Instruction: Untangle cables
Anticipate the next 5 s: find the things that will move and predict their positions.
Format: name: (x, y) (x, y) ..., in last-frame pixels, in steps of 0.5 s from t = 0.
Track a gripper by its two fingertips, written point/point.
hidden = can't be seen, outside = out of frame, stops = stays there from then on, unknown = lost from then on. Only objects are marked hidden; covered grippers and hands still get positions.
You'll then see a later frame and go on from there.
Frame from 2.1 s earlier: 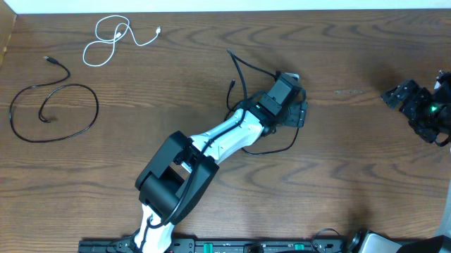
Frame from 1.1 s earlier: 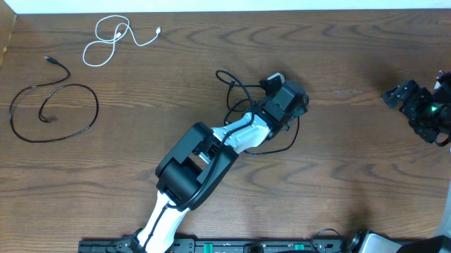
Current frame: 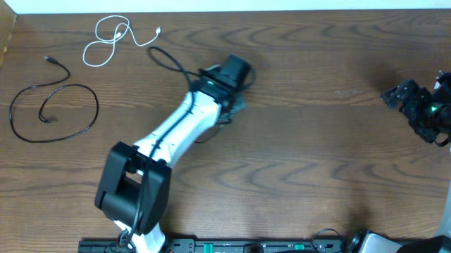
black USB cable: (201, 112) (143, 118) (112, 142) (61, 161) (28, 181) (20, 184) (24, 186) (29, 187) stops
robot's left gripper: (224, 106)/(225, 105) (163, 113)/(164, 112) (132, 139)/(132, 138) (78, 173)/(79, 172) (24, 185)/(23, 184) (12, 170)/(12, 169) (14, 165)/(20, 152) outside (108, 76)/(125, 53) (142, 110)/(172, 97) (155, 135)/(191, 136)

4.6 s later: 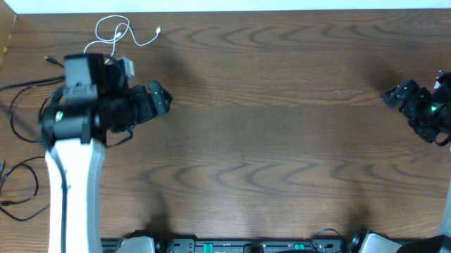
robot's left gripper: (139, 110)/(170, 98) (160, 141)/(196, 143) (124, 176)/(167, 179) (115, 194)/(159, 195) (116, 205)/(160, 205) (117, 195)/(161, 196) (137, 157)/(178, 168) (142, 139)/(180, 148) (140, 140)/(176, 145) (133, 143)/(169, 143) (130, 143)/(167, 142)

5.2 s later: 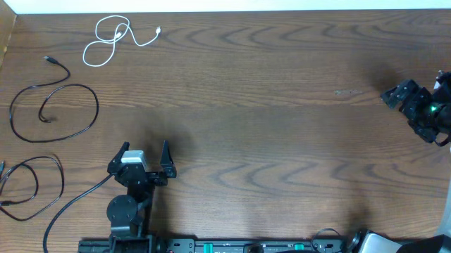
robot's right gripper: (384, 94)/(409, 119) (384, 94)/(409, 119) (384, 94)/(409, 119) (384, 94)/(409, 119) (384, 94)/(409, 119) (367, 90)/(403, 102) (341, 122)/(383, 114) (339, 140)/(381, 134) (338, 143)/(379, 138) (344, 141)/(386, 140) (343, 141)/(384, 141)

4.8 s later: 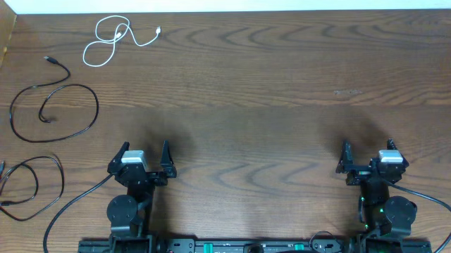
robot's right gripper: (345, 141)/(386, 141) (339, 141)/(379, 140) stops

